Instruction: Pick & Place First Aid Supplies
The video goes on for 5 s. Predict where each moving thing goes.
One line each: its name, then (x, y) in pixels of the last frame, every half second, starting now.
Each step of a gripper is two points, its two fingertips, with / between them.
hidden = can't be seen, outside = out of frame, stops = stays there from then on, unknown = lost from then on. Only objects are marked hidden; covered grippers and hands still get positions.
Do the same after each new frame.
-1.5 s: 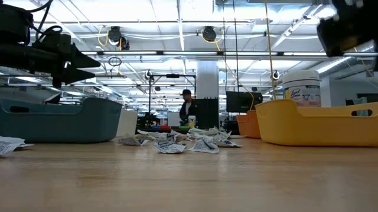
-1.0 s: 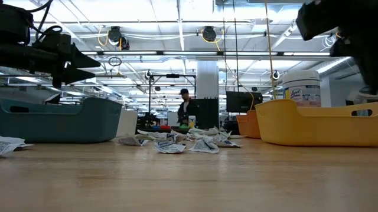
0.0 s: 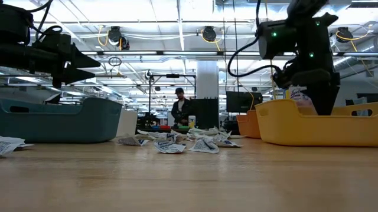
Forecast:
white first aid packet: (209, 132) (209, 132) (209, 132) (209, 132) (209, 132) (209, 132) (209, 132) (209, 132) (209, 132) (209, 132) (209, 124)
robot's right gripper: (323, 113)/(323, 113) (319, 115)/(323, 114) (297, 101)/(303, 101) (280, 78)/(278, 82) (253, 76)/(249, 78) (227, 88)/(228, 88) (207, 99)/(209, 97) (211, 121)/(209, 119) (217, 133)/(213, 130) (216, 134)/(216, 134) (217, 121)/(217, 121)

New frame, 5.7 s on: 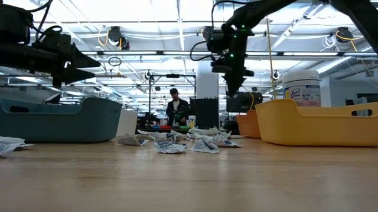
white first aid packet: (211, 131) (211, 131) (211, 131) (211, 131) (211, 131) (211, 131) (211, 131) (211, 131) (210, 127) (209, 122) (226, 115)
robot's right gripper: (235, 94)/(235, 94) (261, 115)/(261, 115) (265, 120)/(265, 119) (263, 116)/(268, 113) (266, 108)/(263, 107) (239, 101)/(236, 99) (220, 109)/(218, 108) (208, 127)/(207, 124) (209, 132)/(208, 131) (209, 127)/(209, 127) (221, 110)/(221, 110)

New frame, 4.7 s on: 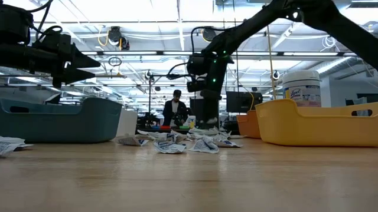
white first aid packet: (209, 121) (238, 111) hidden hidden hidden hidden hidden hidden hidden hidden hidden
robot's right gripper: (209, 118)/(209, 118) (235, 108)/(236, 108) (263, 116)/(263, 116) (262, 116)/(261, 113) (243, 102)/(248, 100) (215, 100)/(222, 100) (197, 114)/(205, 114) (195, 126)/(203, 127) (198, 127)/(206, 128) (202, 131)/(208, 133) (202, 132)/(202, 132)

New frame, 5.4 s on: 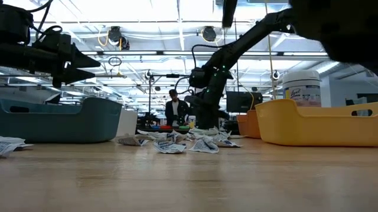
white first aid packet: (197, 130) (211, 118) (219, 111) hidden hidden hidden hidden hidden hidden hidden hidden
robot's right gripper: (206, 129)/(206, 129) (211, 115)/(211, 115) (241, 106)/(241, 106) (264, 107)/(264, 107) (264, 107)/(266, 107) (259, 107)/(260, 106) (244, 103)/(237, 100) (217, 92)/(208, 86) (204, 110)/(194, 103) (195, 128)/(184, 121) (199, 137)/(188, 131)

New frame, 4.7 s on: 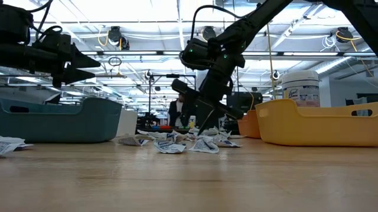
white first aid packet: (193, 137) (193, 137) (193, 137) (194, 128) (203, 101) (238, 103) hidden hidden hidden hidden hidden
robot's right gripper: (200, 130)/(189, 124) (199, 142)/(188, 137) (198, 142)/(197, 142) (192, 126)/(192, 126) (199, 94)/(199, 94) (234, 95)/(234, 95) (251, 111)/(252, 111) (244, 113)/(252, 111) (238, 102)/(246, 99) (228, 100)/(226, 95) (220, 97)/(218, 95)

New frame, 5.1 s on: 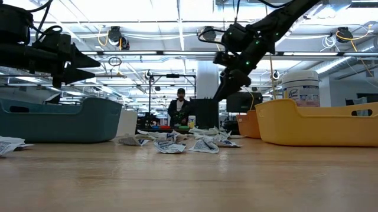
white first aid packet: (203, 132) (203, 132) (203, 132) (204, 133) (205, 133) (206, 133) (208, 128) (212, 119) (220, 114) (241, 107) hidden
robot's right gripper: (217, 97)/(216, 95) (204, 109)/(204, 109) (207, 121)/(207, 120) (207, 127)/(207, 126) (210, 128)/(210, 127) (213, 136)/(213, 135) (216, 127)/(216, 127) (217, 115)/(217, 115) (222, 115)/(222, 115) (242, 104)/(242, 104) (258, 113)/(258, 113)

